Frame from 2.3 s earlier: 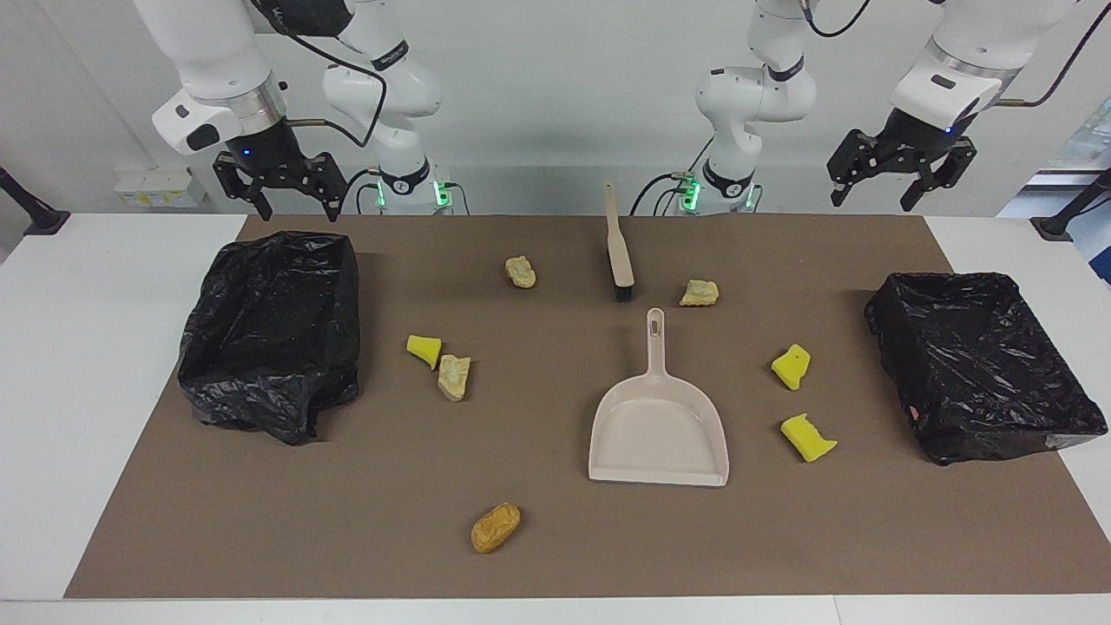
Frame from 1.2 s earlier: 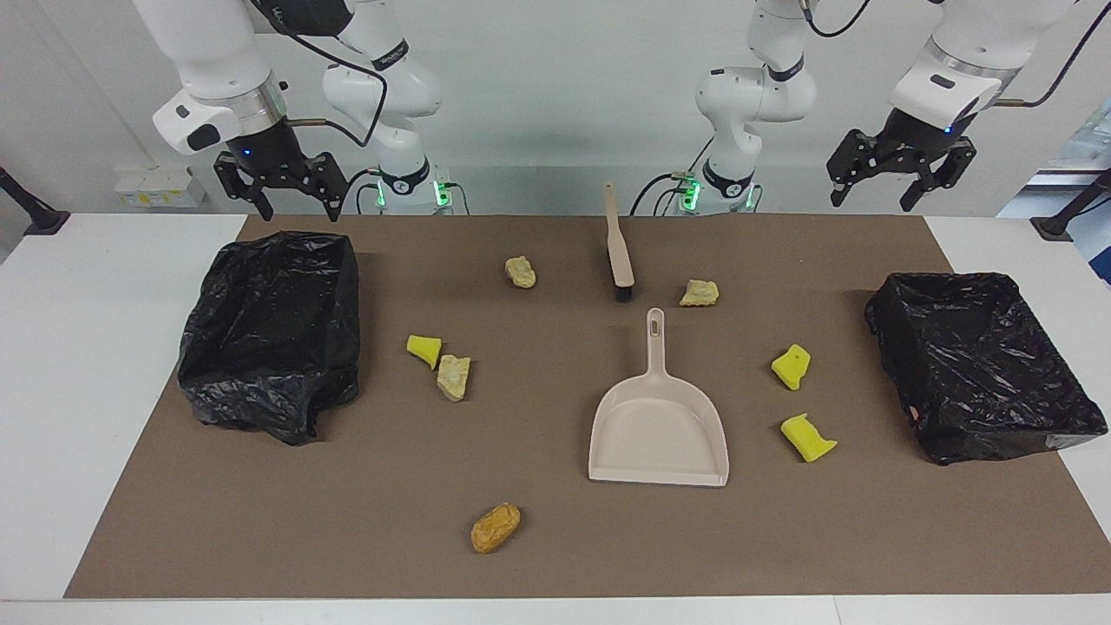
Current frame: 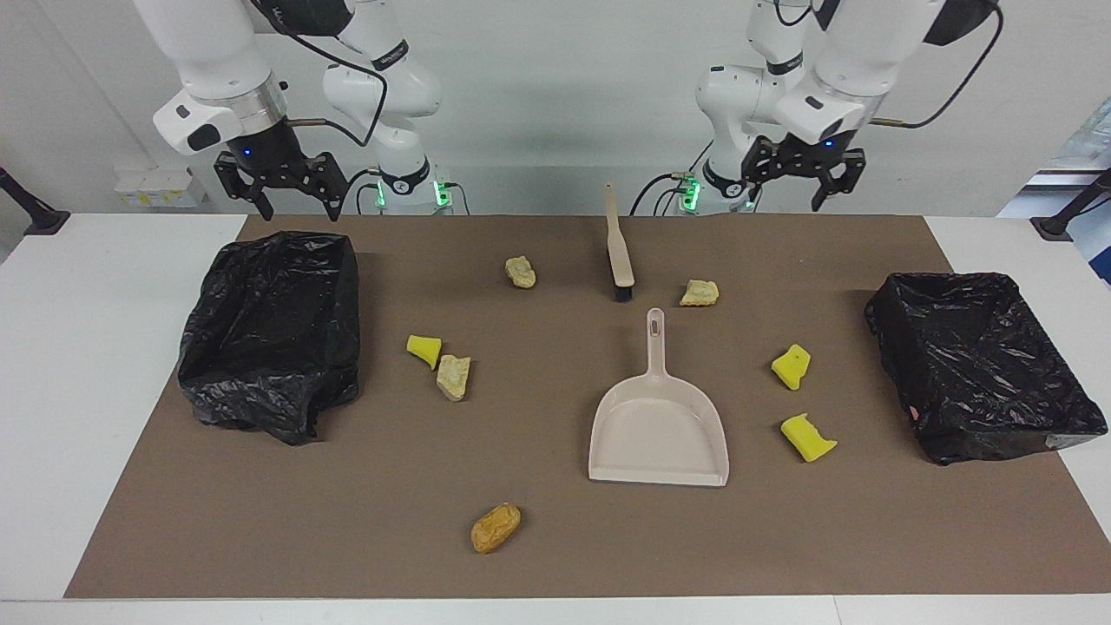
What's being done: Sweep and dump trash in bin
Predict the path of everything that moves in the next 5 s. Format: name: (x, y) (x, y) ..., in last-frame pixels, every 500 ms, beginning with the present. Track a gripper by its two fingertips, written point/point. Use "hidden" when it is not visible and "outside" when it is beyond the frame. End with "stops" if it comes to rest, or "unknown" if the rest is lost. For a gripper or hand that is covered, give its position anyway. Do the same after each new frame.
beige hand brush: (618, 248) (618, 248) (618, 248) (618, 248) (613, 248) (644, 262) (686, 279) (737, 315) (785, 356) (844, 406) (863, 428)
bread piece: (700, 293) (700, 293) (700, 293) (700, 293) (700, 293) (700, 293) (702, 294) (734, 311) (755, 326) stops
robot's left gripper: (757, 198)/(815, 206) (652, 197)/(701, 202) (611, 205)/(653, 210) (598, 206)/(635, 211) (604, 209)/(625, 212) (624, 216)/(635, 217) (685, 233)/(697, 235) (744, 271)/(757, 273) (790, 299)/(804, 302) (855, 351)/(871, 356) (889, 383)/(905, 390)
robot's right gripper: (272, 217)/(332, 217) (273, 214)/(334, 215) (274, 214)/(334, 215) (274, 214)/(334, 215) (281, 219)/(342, 219) (341, 275)/(400, 274) (425, 297)/(481, 300) (554, 299)/(606, 305) (619, 321)/(669, 327) (630, 342)/(676, 345) (635, 346)/(672, 349)

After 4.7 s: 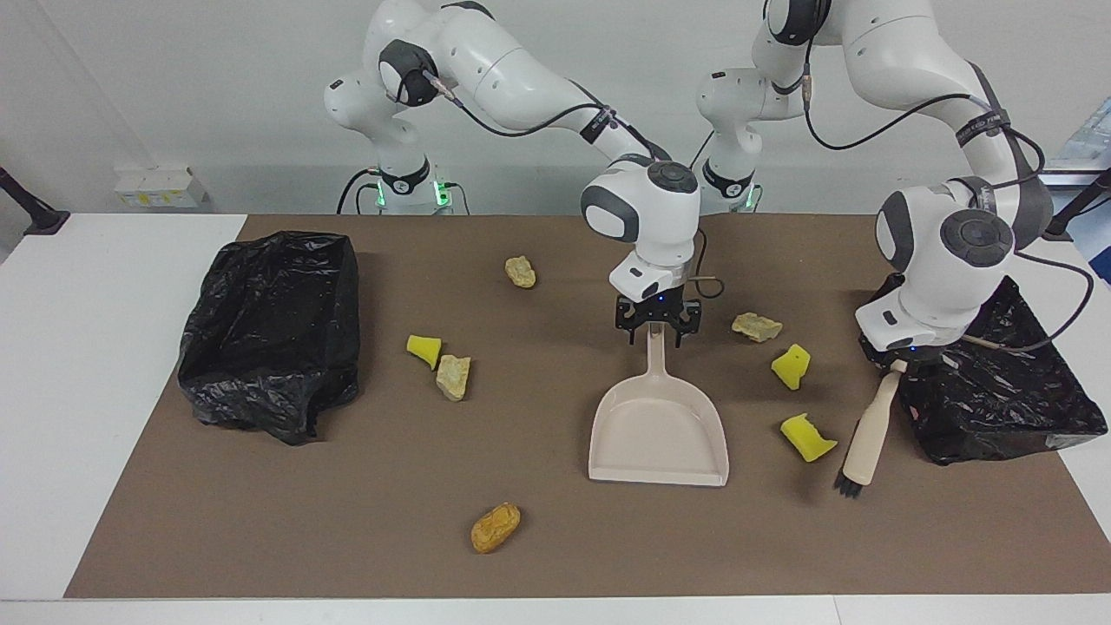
beige hand brush: (870, 429) (858, 427) (812, 379) (827, 347) (835, 319) (803, 325) (743, 347) (665, 340) (670, 312) (734, 294) (748, 295)
beige dustpan: (658, 418) (658, 418) (633, 432) (581, 414) (581, 392) (607, 380) (618, 382) (625, 385) stops
yellow sponge piece: (792, 365) (792, 365) (788, 358) (785, 356) (785, 356) (779, 360) (726, 383) (663, 371) (667, 361) (721, 342) (759, 347)
yellow and green sponge piece: (807, 437) (807, 437) (765, 387) (762, 384) (762, 384) (761, 385) (726, 415) (687, 423) (653, 394) (663, 362) (663, 361)
bread piece: (755, 326) (755, 326) (755, 326) (755, 326) (755, 326) (752, 326) (734, 326) stops
robot's left gripper: (883, 371)/(899, 377) (877, 374)/(892, 381) (844, 325)/(856, 333) (833, 287)/(848, 291) (812, 271)/(825, 268) (769, 283)/(780, 278) (714, 309)/(725, 305) (647, 293)/(659, 293) (658, 258)/(670, 257) (703, 248)/(715, 243) (710, 260)/(720, 254)
robot's right gripper: (633, 342)/(676, 345) (640, 351)/(662, 351) (599, 356)/(615, 353) (518, 356)/(530, 345) (503, 371)/(506, 356) (544, 362)/(544, 348) (550, 373)/(551, 359) (557, 379)/(556, 365) stops

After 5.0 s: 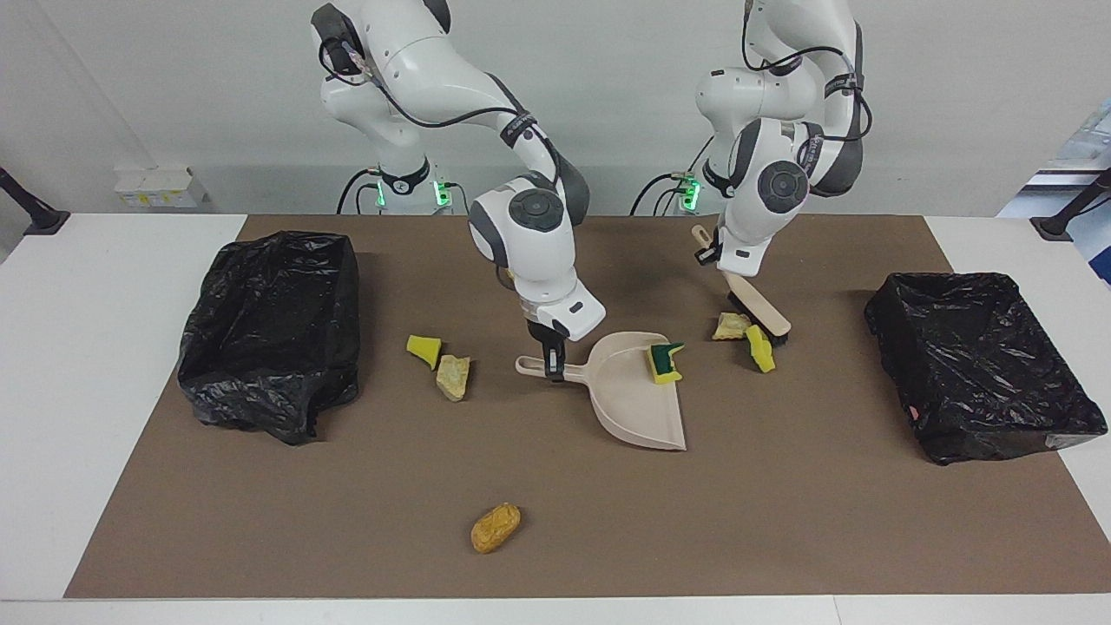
beige hand brush: (748, 295) (704, 336) (651, 338) (640, 309) (651, 260) (671, 230) (676, 236) (676, 244) (671, 249) stops
beige dustpan: (627, 387) (627, 387) (627, 387) (624, 388) (600, 392) (516, 392) (398, 379) (287, 325) (238, 298) (217, 264) (209, 243)
yellow sponge piece: (760, 347) (709, 398) (663, 416) (630, 416) (606, 421) (519, 422) (397, 412) (284, 357) (251, 333) (236, 303) (251, 293)
yellow and green sponge piece: (663, 361) (655, 366) (611, 376) (611, 387) (587, 394) (504, 394) (386, 382) (277, 326) (242, 302) (229, 271) (240, 258)
bread piece: (731, 326) (681, 349) (617, 353) (616, 365) (596, 368) (518, 366) (407, 353) (306, 302) (281, 290) (299, 307) (309, 316)
robot's left gripper: (710, 261)/(720, 254) (676, 297)/(687, 293) (613, 293)/(626, 292) (625, 260)/(638, 259) (632, 211)/(644, 210) (658, 188)/(669, 186) (657, 198)/(668, 196) (660, 206)/(671, 204) (658, 211)/(669, 210) (645, 220)/(676, 218) (683, 245)/(734, 244)
robot's right gripper: (558, 381)/(558, 367) (558, 381)/(557, 367) (557, 381)/(557, 367) (556, 381)/(556, 368) (534, 386)/(536, 372) (440, 381)/(443, 366) (312, 374)/(317, 357) (178, 297)/(188, 281) (137, 267)/(146, 252) (127, 228)/(136, 213) (140, 200)/(147, 185)

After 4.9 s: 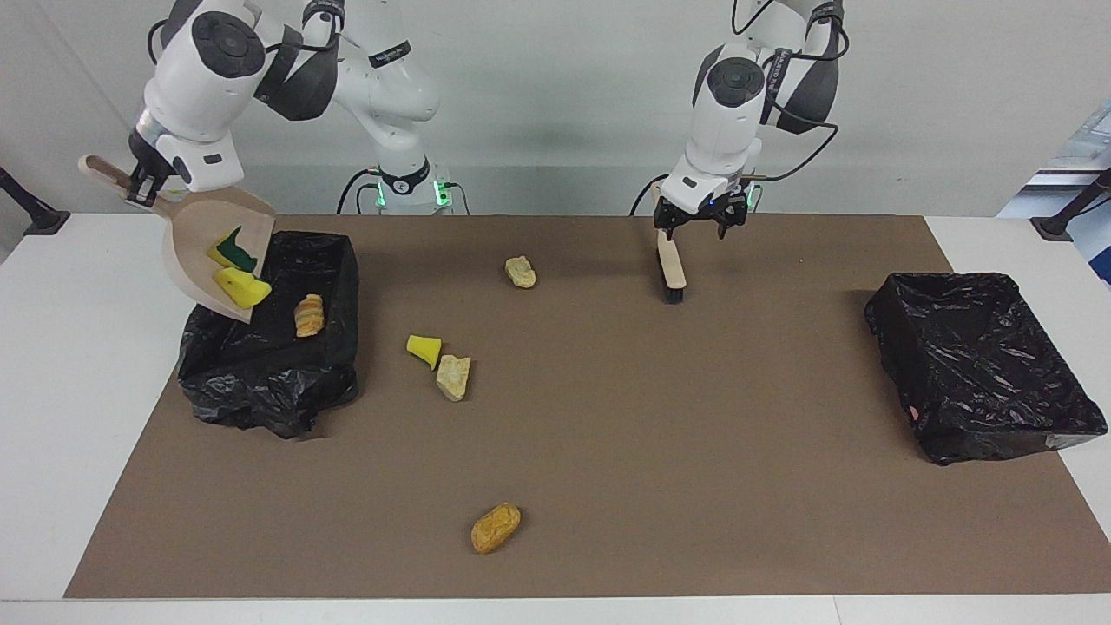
beige dustpan: (210, 245) (207, 236) (275, 262) (345, 289) (404, 339) (511, 382) (625, 399) (665, 413) stops
yellow sponge piece: (243, 286) (272, 310) (271, 318) stops
yellow and green sponge piece: (231, 252) (267, 277) (277, 277) (288, 276) stops
robot's left gripper: (669, 237)/(717, 235) (733, 255)/(792, 256) (804, 215)/(870, 218) (813, 215)/(879, 217) (816, 215)/(882, 217) (833, 216)/(898, 219) (830, 216)/(896, 219) (835, 215)/(900, 218) (838, 215)/(903, 218) (837, 215)/(902, 217) (813, 227)/(877, 232)
robot's right gripper: (132, 203)/(138, 187) (135, 184)/(143, 169) (192, 201)/(200, 187) (269, 229)/(283, 218) (350, 271)/(367, 263) (476, 308)/(492, 303) (600, 323)/(616, 320) (640, 346)/(662, 344) (644, 297)/(693, 292) (648, 232)/(691, 227) (638, 207)/(677, 202)

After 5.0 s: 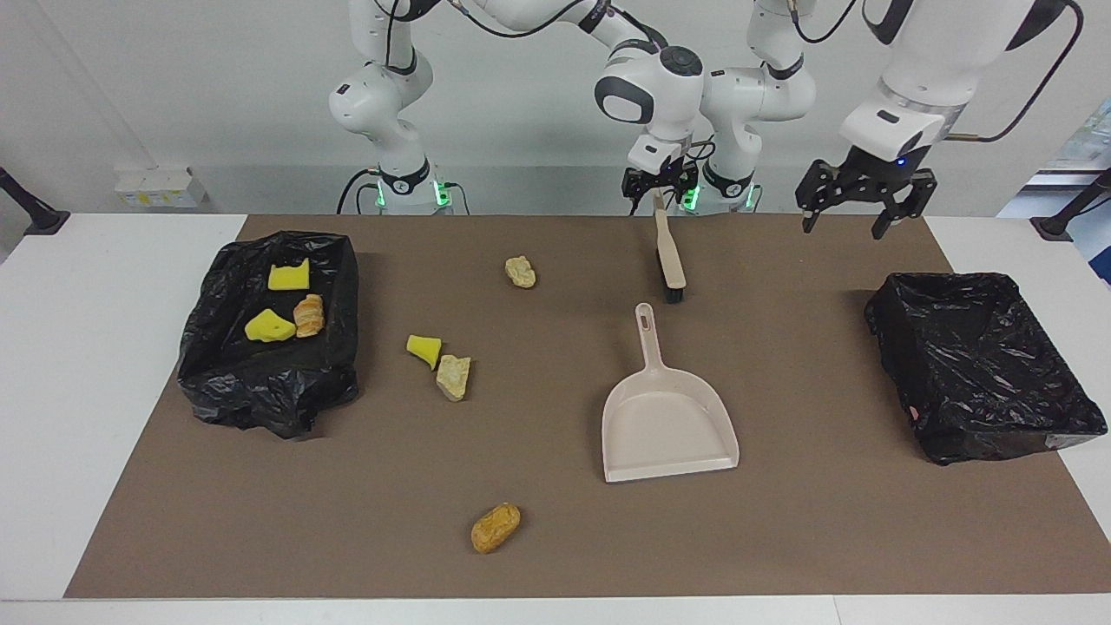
beige hand brush: (668, 250) (668, 250) (667, 250) (659, 251) (618, 259) (559, 268) (481, 299) (413, 345) (430, 358) (495, 347) (562, 327)
beige dustpan: (667, 415) (667, 415) (667, 415) (667, 415) (664, 413) (664, 410) (662, 399) (657, 372) (656, 349) (655, 340) (653, 339)
small yellow sponge wedge: (424, 349) (424, 349) (424, 349) (424, 349) (424, 349) (424, 349) (424, 349) (422, 349) (435, 347) (497, 336) (573, 315)
bread piece: (453, 377) (453, 377) (453, 377) (453, 377) (453, 377) (453, 377) (453, 377) (453, 377) (462, 375) (524, 364) (600, 347)
robot's left gripper: (810, 229)/(874, 234) (706, 303)/(763, 310) (639, 343)/(687, 346) (638, 350)/(679, 351) (641, 353)/(666, 353) (652, 352)/(668, 353) (677, 337)/(693, 342) (700, 322)/(711, 332) (711, 310)/(719, 322) stops
robot's right gripper: (637, 207)/(677, 202) (643, 214)/(672, 211) (652, 215)/(673, 213) (650, 222)/(661, 221) (612, 225)/(623, 226) (563, 226)/(574, 229) (496, 247)/(508, 252) (416, 295)/(428, 300) (423, 310)/(436, 311) (492, 300)/(504, 299) (588, 280)/(599, 276)

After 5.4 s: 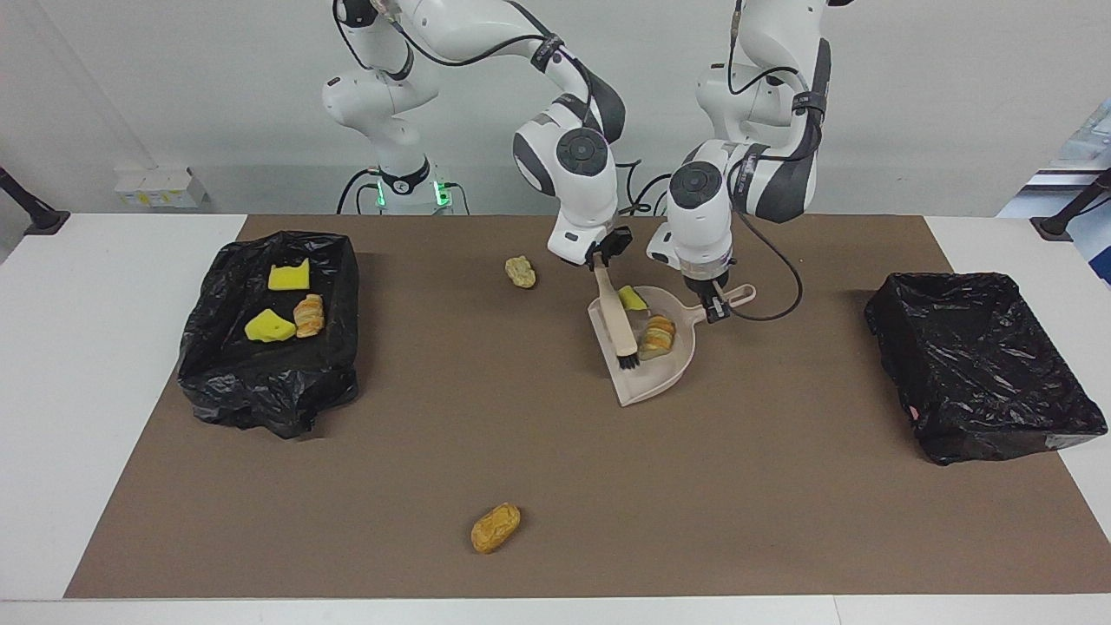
beige hand brush: (613, 312) (562, 277) (514, 246) (507, 246) (541, 292) (574, 305) (573, 321) (517, 361) (463, 425) (459, 475) (476, 491)
small yellow sponge wedge: (630, 299) (584, 268) (538, 251) (531, 252) (568, 289) (603, 302) (601, 317) (541, 353) (483, 409) (473, 453) (484, 469)
small pale bread chunk: (519, 271) (519, 271) (519, 271) (519, 272) (564, 311) (591, 338) (602, 352) (597, 354) stops
robot's right gripper: (591, 268)/(603, 264) (559, 225)/(571, 225) (537, 202)/(547, 208) (536, 207)/(545, 213) (569, 252)/(579, 257) (601, 266)/(612, 271) (592, 268)/(604, 271) (521, 303)/(534, 305) (439, 365)/(453, 365) (422, 425)/(436, 422) (446, 423)/(459, 419)

